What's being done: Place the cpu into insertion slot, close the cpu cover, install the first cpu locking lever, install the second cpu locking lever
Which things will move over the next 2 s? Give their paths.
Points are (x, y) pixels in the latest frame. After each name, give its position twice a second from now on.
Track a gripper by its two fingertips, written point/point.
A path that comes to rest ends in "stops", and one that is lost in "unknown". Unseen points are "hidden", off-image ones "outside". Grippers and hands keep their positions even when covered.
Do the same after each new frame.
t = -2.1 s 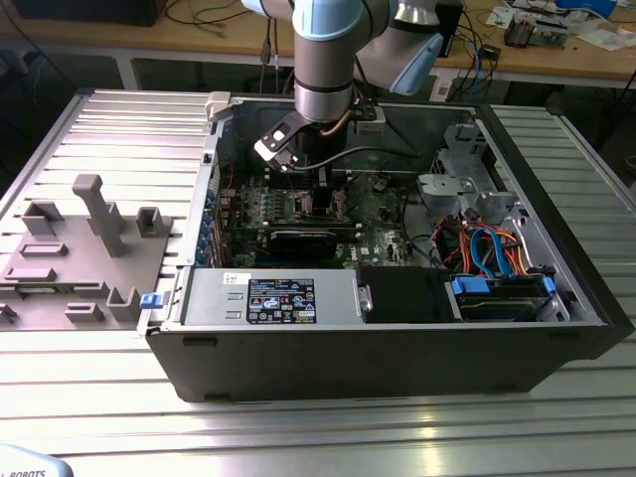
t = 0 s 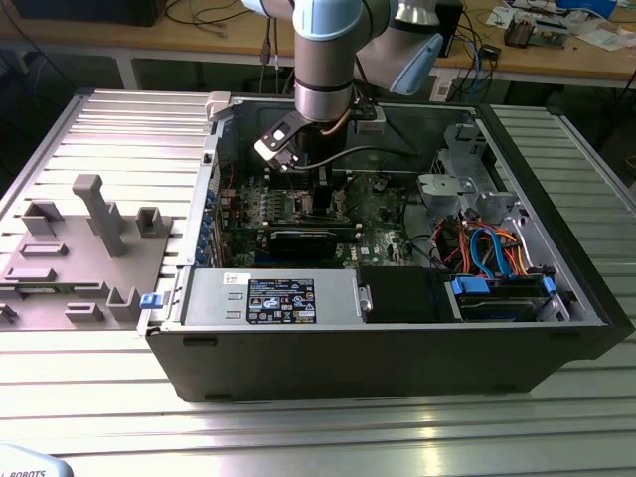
gripper: (319, 215)/(317, 194) (319, 211)/(317, 191) (319, 207)/(317, 194) stops

